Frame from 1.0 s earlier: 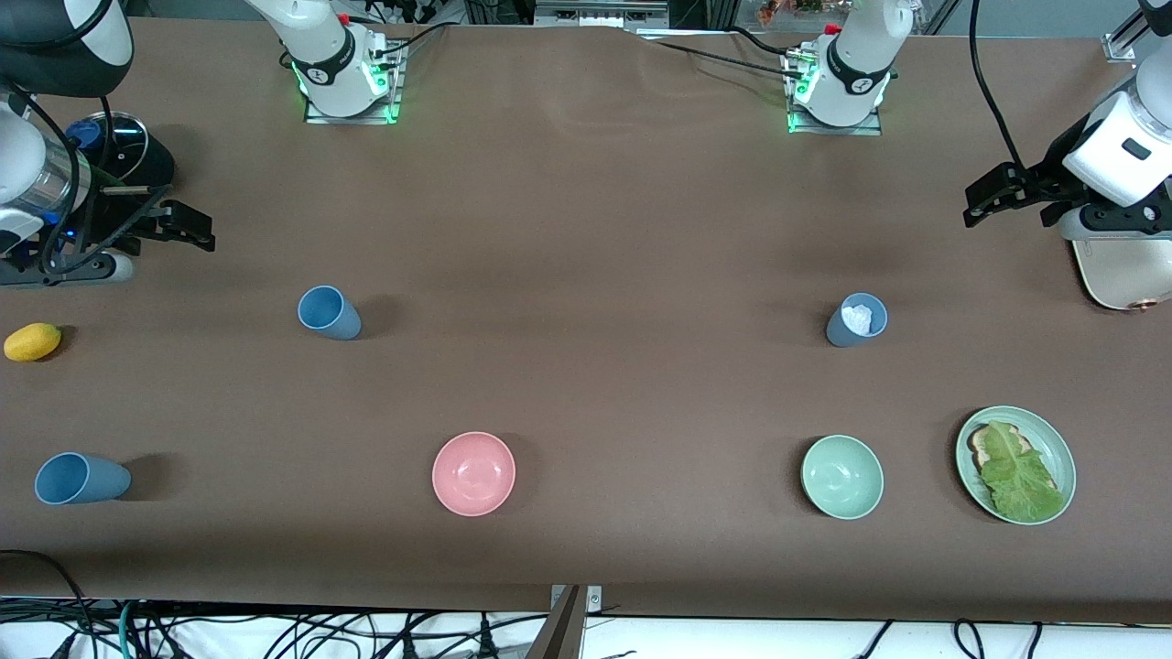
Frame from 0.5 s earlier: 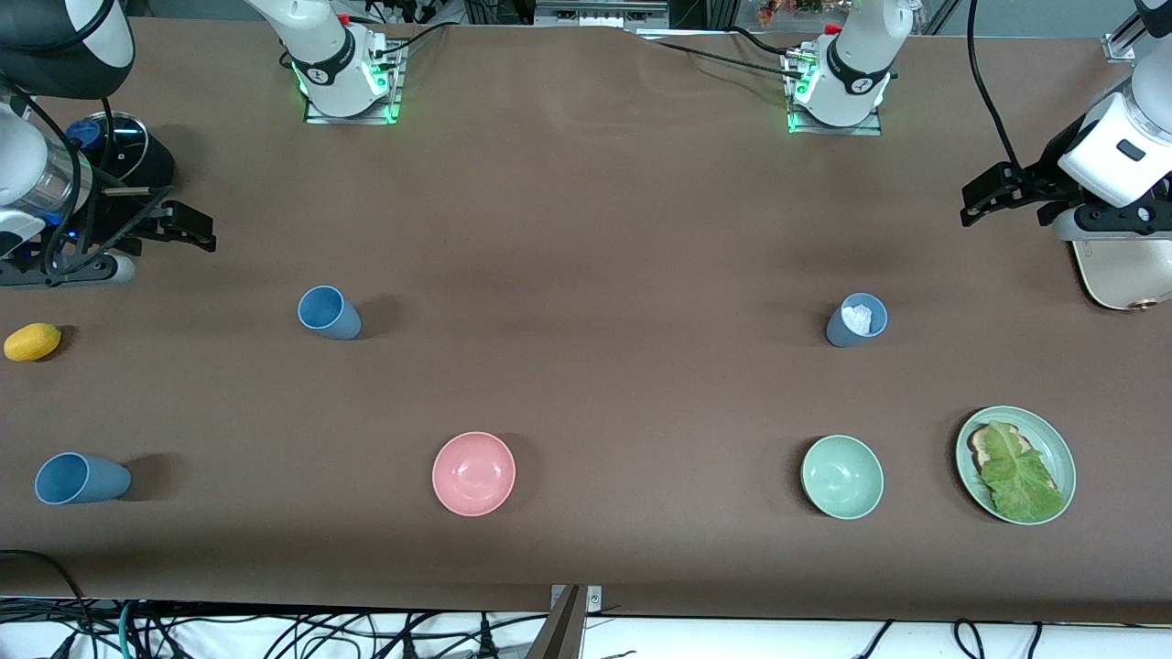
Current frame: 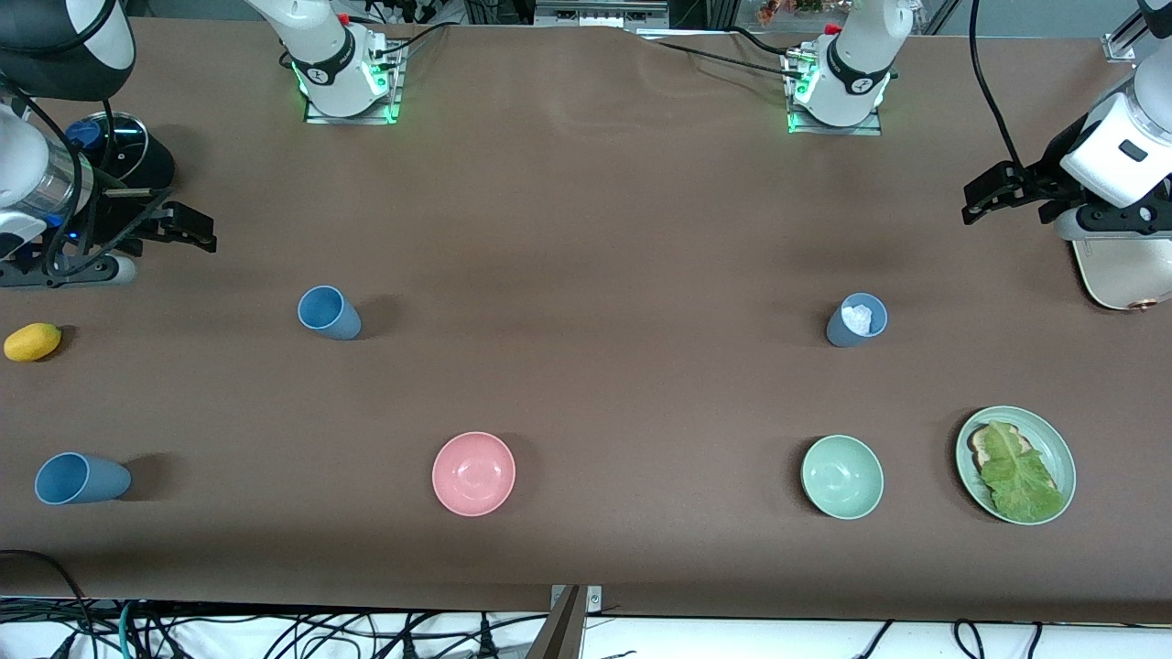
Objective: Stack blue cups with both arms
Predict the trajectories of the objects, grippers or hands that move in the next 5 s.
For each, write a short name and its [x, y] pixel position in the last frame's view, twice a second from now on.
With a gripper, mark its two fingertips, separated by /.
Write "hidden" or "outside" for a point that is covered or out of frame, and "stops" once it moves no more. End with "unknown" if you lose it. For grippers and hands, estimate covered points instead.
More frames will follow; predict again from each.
blue cup: [328, 313] [328, 313] [328, 313] [328, 313] [328, 313] [328, 313] [328, 313] [327, 311] [327, 311] [435, 306] [544, 302]
blue cup with white contents: [855, 320] [855, 320] [855, 320] [855, 320] [855, 320] [855, 320] [852, 320] [783, 318] [668, 313] [656, 316] [645, 318]
robot's left gripper: [967, 217]/[1037, 216] [966, 218]/[1036, 217] [953, 231]/[1020, 230] [913, 272]/[974, 273] [869, 315]/[921, 325] [852, 312]/[894, 323] [869, 322]/[877, 324] [802, 321]/[804, 322] [678, 313]/[681, 313] [656, 324]/[671, 322] [720, 307]/[775, 300]
robot's right gripper: [143, 250]/[211, 246] [144, 250]/[212, 246] [143, 250]/[211, 246] [143, 250]/[211, 247] [146, 252]/[213, 248] [207, 281]/[264, 277] [257, 300]/[307, 297] [278, 304]/[313, 302] [296, 309]/[299, 309] [382, 308]/[385, 308] [522, 289]/[525, 290]

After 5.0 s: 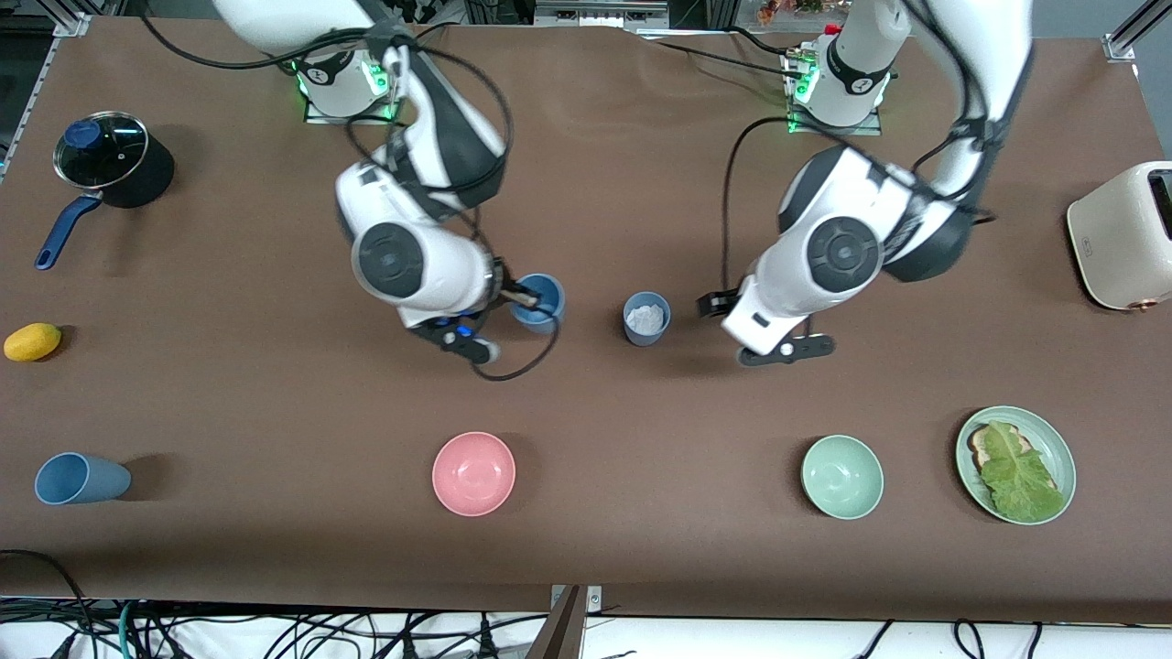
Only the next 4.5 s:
blue cup: [537, 302] [636, 300] [647, 299] [652, 309] stops
robot's left gripper: [712, 309]/[764, 302] [826, 304]/[890, 306] [889, 301]/[958, 307] [887, 300]/[955, 307] [890, 274]/[962, 282] [907, 261]/[976, 274] [914, 263]/[986, 276] [918, 248]/[991, 261] stops
robot's right gripper: [514, 290]/[517, 292] [611, 279]/[614, 281] [629, 278]/[632, 280] [623, 278]/[636, 286] [568, 283]/[611, 313] [418, 313]/[470, 334] [334, 328]/[388, 341] [232, 278]/[288, 287] [139, 213]/[207, 219] [132, 217]/[197, 224]

